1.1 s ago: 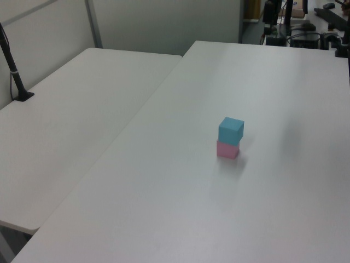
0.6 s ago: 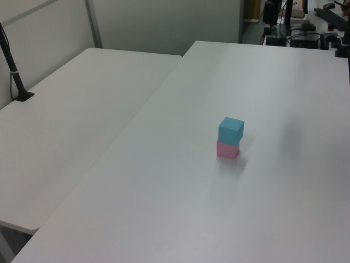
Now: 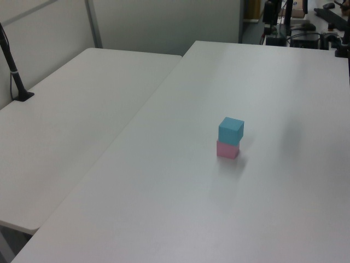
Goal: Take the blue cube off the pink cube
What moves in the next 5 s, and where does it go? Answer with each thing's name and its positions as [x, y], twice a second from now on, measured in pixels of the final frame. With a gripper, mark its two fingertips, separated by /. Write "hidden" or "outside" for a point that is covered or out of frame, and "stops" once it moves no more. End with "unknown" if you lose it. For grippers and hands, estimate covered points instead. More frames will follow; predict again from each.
blue cube: [231, 131] [231, 131] [231, 131] [231, 131] [231, 131] [231, 131] [231, 131] [231, 131] [241, 117] [250, 104] [253, 100]
gripper: [280, 22]/[273, 31] [280, 22]/[273, 31] [280, 23]/[273, 32] [275, 32]/[269, 42] [265, 68]/[255, 77] [247, 99]/[234, 110] [246, 109]/[233, 121] [244, 116]/[231, 128] [246, 115]/[239, 122] [265, 83]/[262, 90] [265, 89]/[262, 96]

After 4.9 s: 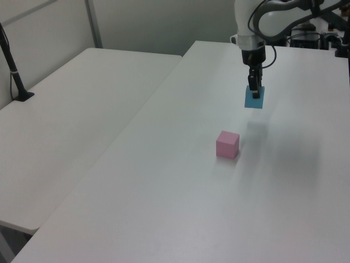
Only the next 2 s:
blue cube: [254, 97] [251, 109] stops
gripper: [265, 87]/[262, 94] [261, 99]/[258, 106] [261, 88]/[255, 100] [280, 42]/[269, 53] [294, 27]/[284, 37]

